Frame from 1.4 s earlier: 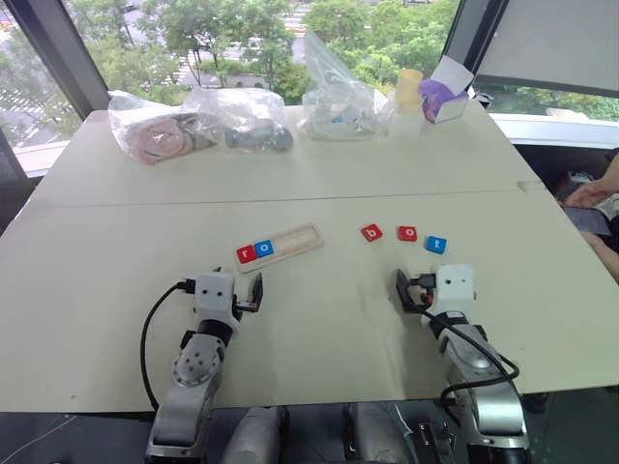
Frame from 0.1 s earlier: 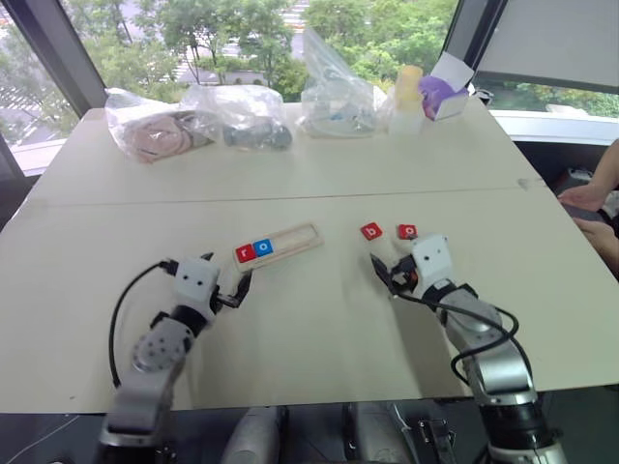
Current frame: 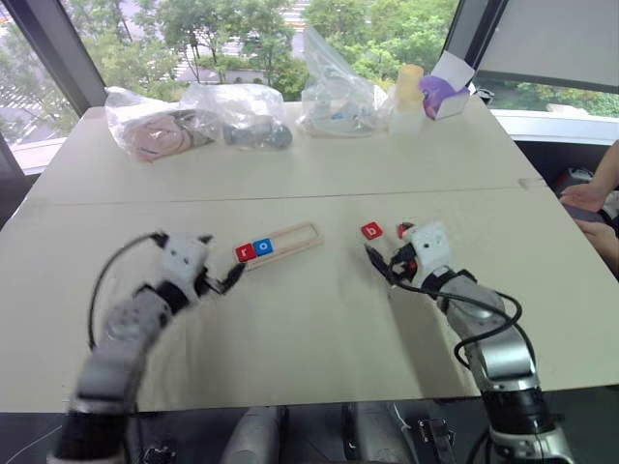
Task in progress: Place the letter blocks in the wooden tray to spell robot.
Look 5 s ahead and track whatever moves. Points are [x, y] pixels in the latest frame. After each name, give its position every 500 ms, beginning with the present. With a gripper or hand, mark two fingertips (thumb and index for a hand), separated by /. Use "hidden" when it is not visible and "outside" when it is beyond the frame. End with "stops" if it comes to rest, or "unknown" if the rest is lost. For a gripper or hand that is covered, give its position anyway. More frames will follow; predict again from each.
wooden tray: [279, 247] [278, 246] [277, 245] [277, 245] [279, 246] [289, 268] [309, 309] [313, 317] stops
red letter r block: [246, 253] [245, 252] [244, 251] [244, 250] [246, 251] [255, 270] [271, 308] [274, 315] stops
blue letter o block: [263, 247] [262, 246] [261, 245] [262, 244] [264, 245] [273, 266] [291, 305] [295, 313] stops
dark smartphone: [583, 215] [585, 215] [586, 216] [587, 218] [585, 218] [584, 218] [587, 218] [579, 211] [574, 199] stops
left gripper: [213, 236]/[246, 262] [226, 236]/[248, 264] [239, 236]/[251, 267] [246, 236]/[255, 269] [247, 239]/[256, 270] [255, 258]/[261, 291] [274, 293]/[275, 332] [261, 296]/[263, 340] [235, 272]/[244, 311] [241, 258]/[255, 298] [248, 251]/[262, 291]
right gripper: [365, 244]/[401, 226] [361, 269]/[386, 239] [357, 294]/[372, 252] [355, 300]/[366, 254] [356, 297]/[368, 251] [357, 294]/[369, 248] [359, 291]/[371, 244] [351, 262]/[373, 227] [347, 234]/[372, 212] [349, 230]/[368, 212] [362, 239]/[372, 223]
hand on the left: [574, 220]/[578, 230] outside outside outside outside outside outside [609, 198]/[605, 213] [597, 195]/[579, 213] [585, 203]/[568, 213] [589, 207]/[573, 215]
hand on the right: [560, 200]/[574, 205] [562, 199]/[575, 205] [563, 198]/[576, 205] [563, 198]/[576, 205] [561, 198]/[574, 204] [560, 197]/[574, 204] [561, 198]/[575, 205] [554, 193]/[568, 200] [547, 183]/[562, 191] [546, 179]/[565, 186] [550, 182]/[574, 194]

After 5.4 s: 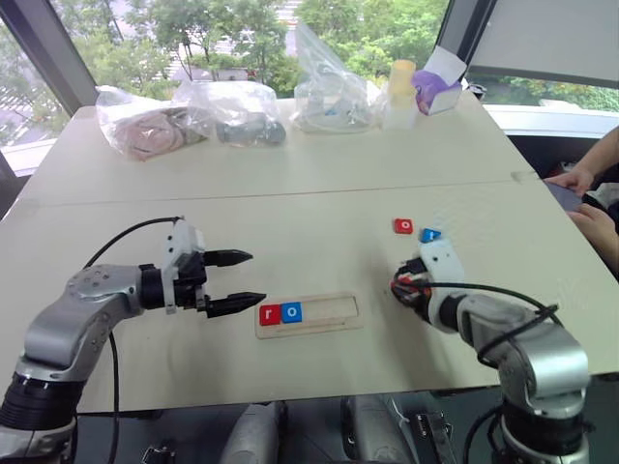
red letter b block: [402, 286] [404, 295] [398, 292] [393, 290] [377, 290] [350, 298] [322, 306] [316, 310] stops
left gripper: [253, 256]/[267, 295] [259, 253]/[272, 292] [261, 258]/[273, 299] [263, 263]/[274, 306] [265, 268]/[275, 312] [267, 270]/[276, 317] [269, 273]/[277, 321] [268, 273]/[278, 320] [268, 272]/[278, 318] [271, 270]/[280, 317] [273, 270]/[282, 317]
right gripper: [393, 289]/[401, 274] [382, 301]/[407, 279] [385, 300]/[401, 279] [388, 300]/[394, 278] [379, 302]/[378, 278] [351, 309]/[351, 286] [324, 317]/[324, 293] [318, 329]/[315, 293] [334, 270]/[347, 235] [374, 223]/[401, 208] [395, 230]/[421, 224]

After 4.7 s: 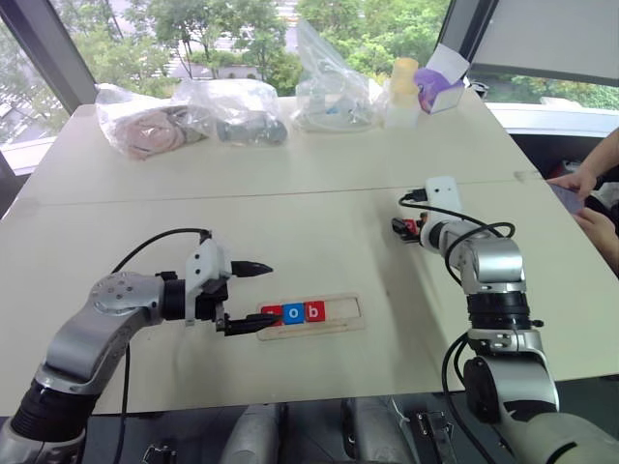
red letter o block: [406, 226] [408, 238] [411, 250] [410, 283] [411, 297] [413, 297] [401, 294] [352, 305] [343, 309] stops
right gripper: [393, 220]/[422, 216] [397, 236]/[421, 230] [401, 252]/[421, 245] [407, 288]/[428, 270] [421, 304]/[442, 271] [409, 315]/[417, 277] [404, 305]/[406, 283] [354, 317]/[355, 294] [344, 321]/[346, 297] [339, 336]/[337, 288] [341, 322]/[342, 277]
hand on the left: [583, 209]/[573, 216] [583, 211]/[577, 219] [582, 212]/[581, 223] [575, 209]/[574, 218] [578, 210]/[575, 218] [579, 211]/[576, 218] [587, 204]/[569, 209] [588, 205]/[571, 212] [589, 206]/[571, 212] [589, 206]/[572, 213] [590, 202]/[567, 204]
hand on the right: [546, 181]/[578, 198] [550, 183]/[580, 197] [553, 184]/[582, 196] [548, 181]/[575, 192] [549, 182]/[575, 193] [551, 182]/[577, 194] [552, 178]/[574, 199] [554, 179]/[564, 188] [553, 177]/[565, 192] [552, 177]/[571, 190] [549, 170]/[567, 187]

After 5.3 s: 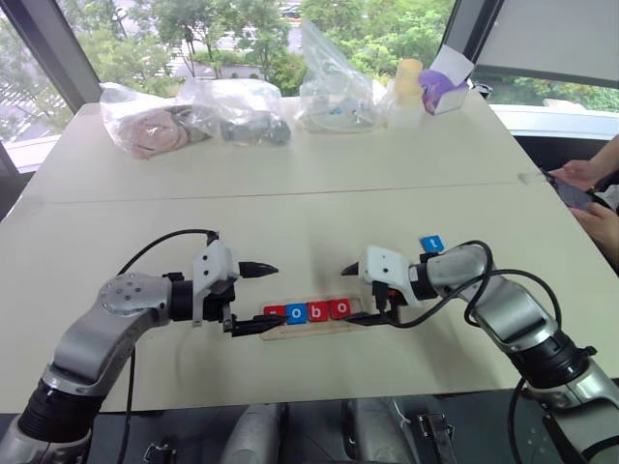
blue letter t block: [431, 244] [431, 244] [431, 244] [424, 263] [418, 286] [416, 293] [417, 294] [417, 295] [415, 293] [398, 288] [373, 300]
left gripper: [280, 271]/[288, 317] [280, 271]/[289, 317] [283, 266]/[293, 312] [284, 267]/[294, 314] [286, 270]/[296, 317] [290, 267]/[300, 313] stops
right gripper: [339, 318]/[340, 274] [390, 239]/[417, 209] [420, 240]/[447, 221] [413, 264]/[435, 249] [408, 289]/[426, 277] [402, 295]/[429, 274] [424, 313]/[430, 273] [423, 314]/[419, 271] [415, 307]/[409, 273] [397, 299]/[392, 277] [370, 312]/[368, 290]
hand on the left: [589, 204]/[569, 208] [572, 205]/[573, 213] [574, 203]/[572, 211] [578, 207]/[574, 213] [577, 208]/[572, 213] [575, 207]/[568, 211] [580, 208]/[569, 211] [580, 208]/[569, 213] [579, 208]/[570, 214] [572, 208]/[571, 215] [569, 208]/[572, 216]

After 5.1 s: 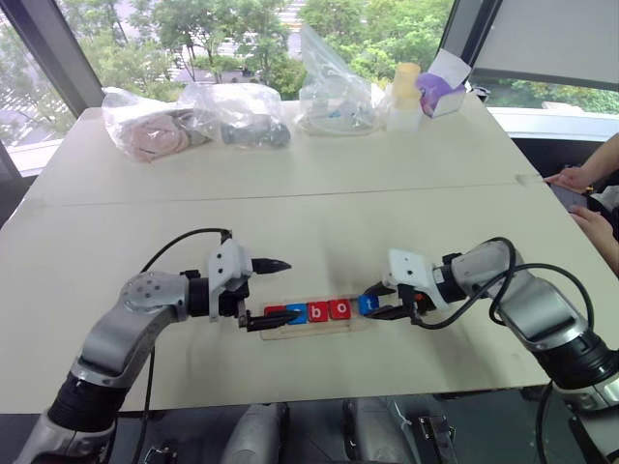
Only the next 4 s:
blue letter t block: [368, 304] [359, 304] [354, 306] stops
left gripper: [292, 266]/[301, 312] [290, 282]/[297, 333] [290, 278]/[299, 328] [290, 277]/[299, 327] [289, 277]/[298, 325] [290, 276]/[299, 325] [290, 276]/[299, 324] [290, 274]/[299, 323] [284, 277]/[294, 325]
right gripper: [366, 315]/[364, 293] [357, 316]/[354, 294] [352, 319]/[348, 295] [350, 319]/[346, 296] [348, 319]/[345, 296] [350, 321]/[347, 297] [347, 318]/[345, 296] [348, 328]/[342, 287] [365, 314]/[365, 267]

